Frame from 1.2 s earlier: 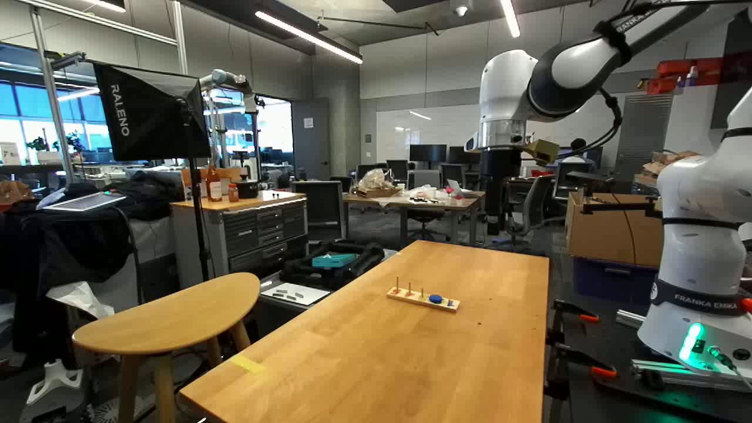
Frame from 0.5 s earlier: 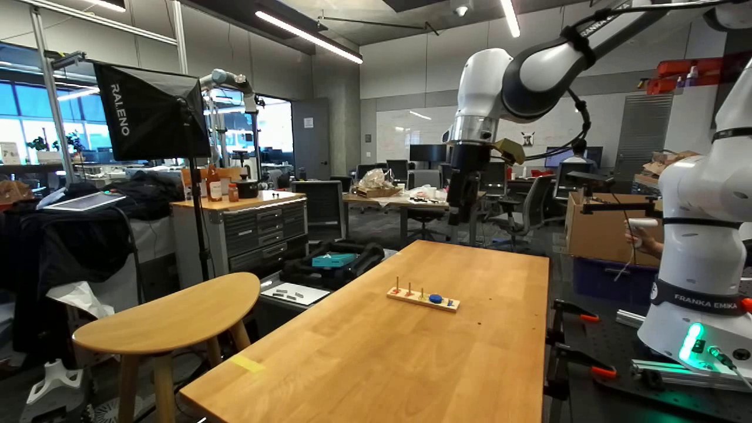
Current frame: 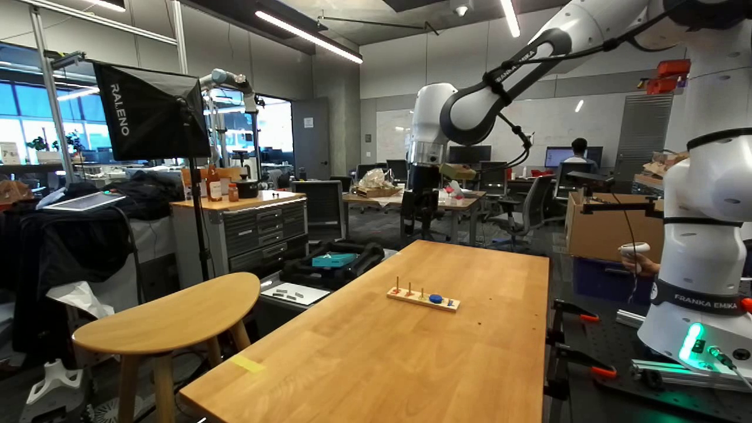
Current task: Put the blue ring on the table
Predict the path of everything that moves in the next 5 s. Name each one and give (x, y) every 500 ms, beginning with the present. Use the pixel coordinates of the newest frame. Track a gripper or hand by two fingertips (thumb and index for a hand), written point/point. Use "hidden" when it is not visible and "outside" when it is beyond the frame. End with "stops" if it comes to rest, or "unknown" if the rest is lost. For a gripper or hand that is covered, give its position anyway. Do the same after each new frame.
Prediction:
operator's hand: (633, 253)/(622, 261) (626, 244)/(616, 249) (612, 214)/(602, 220) (611, 227)/(601, 234) (607, 230)/(596, 237) (608, 226)/(597, 234) (609, 222)/(599, 229) (617, 216)/(607, 221) (615, 218)/(605, 224) (608, 223)/(597, 230) (605, 222)/(594, 230)
gripper: (425, 229)/(410, 234) (430, 246)/(415, 255) (429, 250)/(414, 260) (438, 264)/(423, 275) (447, 282)/(432, 294) (446, 292)/(432, 303) (438, 294)/(430, 300) (437, 294)/(429, 300) (432, 287)/(424, 291) (443, 298)/(436, 303) (443, 299)/(436, 305)

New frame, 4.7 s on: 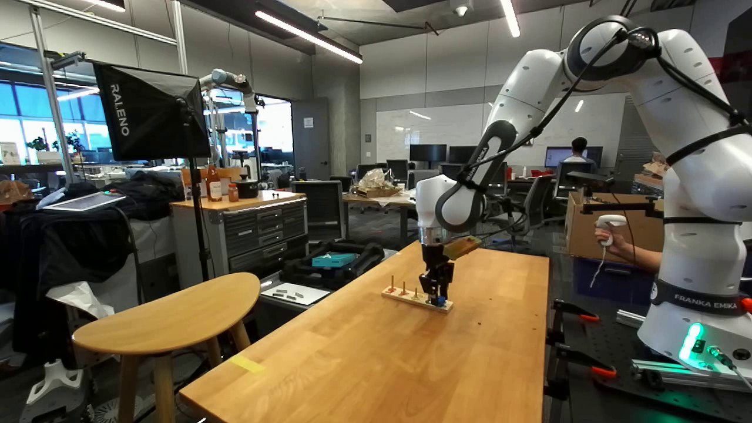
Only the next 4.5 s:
blue ring: (438, 301) (438, 301) (435, 305) (431, 313) (424, 311) (429, 290) (434, 274) (436, 282) (438, 288) (438, 288)
operator's hand: (606, 224)/(595, 231) (602, 222)/(591, 229) (589, 220)/(577, 228) (587, 215)/(576, 223) (601, 213)/(592, 220) (607, 231)/(597, 238) (613, 243)/(603, 249) (622, 212)/(612, 217) (633, 185)/(623, 191) (646, 174)/(637, 182)
gripper: (444, 299)/(436, 305) (443, 300)/(436, 305) (442, 303)/(434, 309) (439, 312)/(429, 318) (428, 312)/(418, 316) (425, 282)/(415, 285) (441, 274)/(431, 278) (444, 286)/(434, 289) (431, 272)/(410, 278) (435, 238)/(418, 243)

